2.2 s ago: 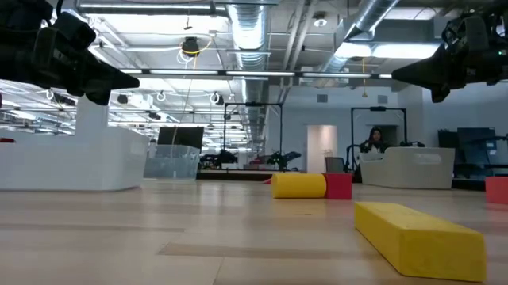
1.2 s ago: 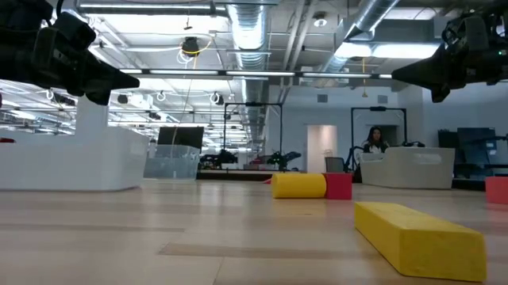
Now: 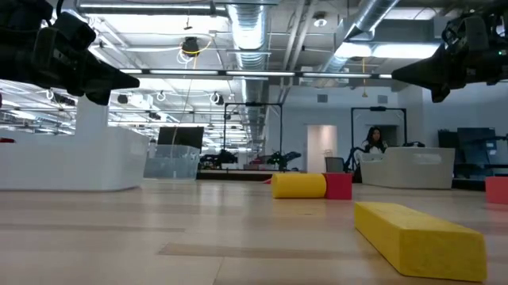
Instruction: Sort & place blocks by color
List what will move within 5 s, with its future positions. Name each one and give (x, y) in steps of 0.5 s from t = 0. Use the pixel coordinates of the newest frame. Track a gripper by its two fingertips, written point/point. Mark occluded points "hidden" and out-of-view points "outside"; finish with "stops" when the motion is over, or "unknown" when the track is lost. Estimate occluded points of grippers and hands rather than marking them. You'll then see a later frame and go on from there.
yellow cylinder block: (298, 185) (298, 185) (298, 185) (298, 185) (298, 185) (298, 185) (298, 185) (298, 185) (298, 185) (265, 133) (191, 111)
robot's left gripper: (138, 85)/(138, 85) (138, 85)/(138, 85) (140, 59)/(140, 59) (141, 47)/(141, 47) (165, 45)/(164, 38) (198, 83)/(200, 76) (233, 121)/(237, 112) (284, 143)/(292, 134) (295, 195)/(309, 198) (270, 165)/(273, 165) (164, 95)/(166, 94)

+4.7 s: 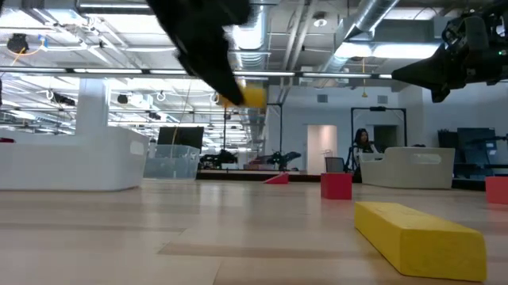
yellow cylinder block: (242, 97) (158, 121) (107, 135) hidden hidden hidden hidden hidden hidden hidden hidden
robot's left gripper: (234, 99)/(236, 98) (132, 120)/(135, 119) (97, 150)/(101, 151) (97, 158)/(101, 159) (100, 157)/(110, 158) (99, 157)/(110, 159) (101, 156)/(111, 158) (101, 155)/(112, 158) (115, 142)/(124, 144) (154, 112)/(162, 112) (171, 98)/(179, 94)

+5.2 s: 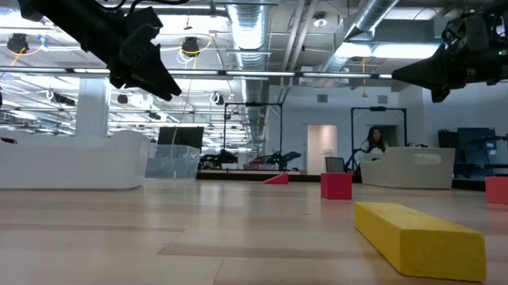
robot's left gripper: (172, 97)/(179, 93) (173, 96)/(181, 92) (173, 96)/(181, 92) (173, 96)/(181, 91) (186, 81)/(193, 71) (199, 46)/(202, 33) (203, 29)/(206, 13) (202, 23)/(208, 10) (202, 23)/(208, 11) (202, 32)/(208, 24) (202, 33)/(209, 25)
robot's right gripper: (393, 76)/(393, 76) (393, 76)/(393, 76) (393, 76)/(393, 76) (393, 76)/(393, 76) (393, 76)/(393, 76) (393, 76)/(393, 76) (393, 76)/(393, 76) (393, 74)/(393, 74) (392, 67)/(392, 67) (393, 58)/(393, 58) (386, 55)/(384, 63)

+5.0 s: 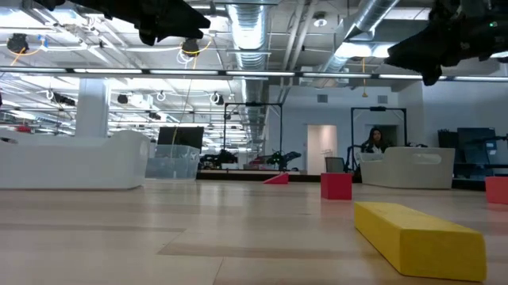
red cube block: (337, 186) (337, 186) (337, 186) (337, 186) (337, 186) (337, 186) (337, 186) (337, 186) (337, 186) (344, 148) (389, 130)
robot's left gripper: (202, 33)/(209, 25) (202, 34)/(209, 25) (202, 33)/(209, 24) (204, 32)/(210, 20) (205, 39)/(210, 27) (217, 51)/(223, 40) (219, 51)/(225, 38) (219, 52)/(225, 39) (218, 53)/(224, 40) (218, 53)/(224, 40) (217, 57)/(223, 45)
robot's right gripper: (386, 55)/(384, 63) (375, 72)/(372, 81) (372, 112)/(370, 119) (367, 120)/(365, 126) (356, 142)/(353, 151) (342, 131)/(340, 141) (340, 117)/(334, 130) (343, 177)/(332, 178) (339, 192)/(330, 191) (330, 139)/(331, 140) (398, 132)/(406, 130)

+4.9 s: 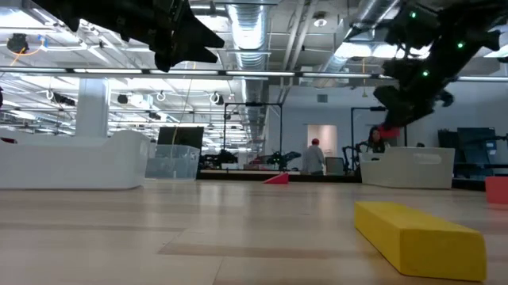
robot's left gripper: (217, 57)/(223, 45) (216, 58)/(223, 45) (215, 61)/(222, 49) (215, 62)/(221, 48) (125, 115)/(125, 101) (15, 73)/outside outside outside outside outside outside
robot's right gripper: (386, 128)/(394, 127) (395, 142)/(411, 140) (343, 86)/(353, 90) (319, 73)/(323, 78) (313, 46)/(315, 56) (315, 49)/(317, 59) outside/(337, 3) outside stops

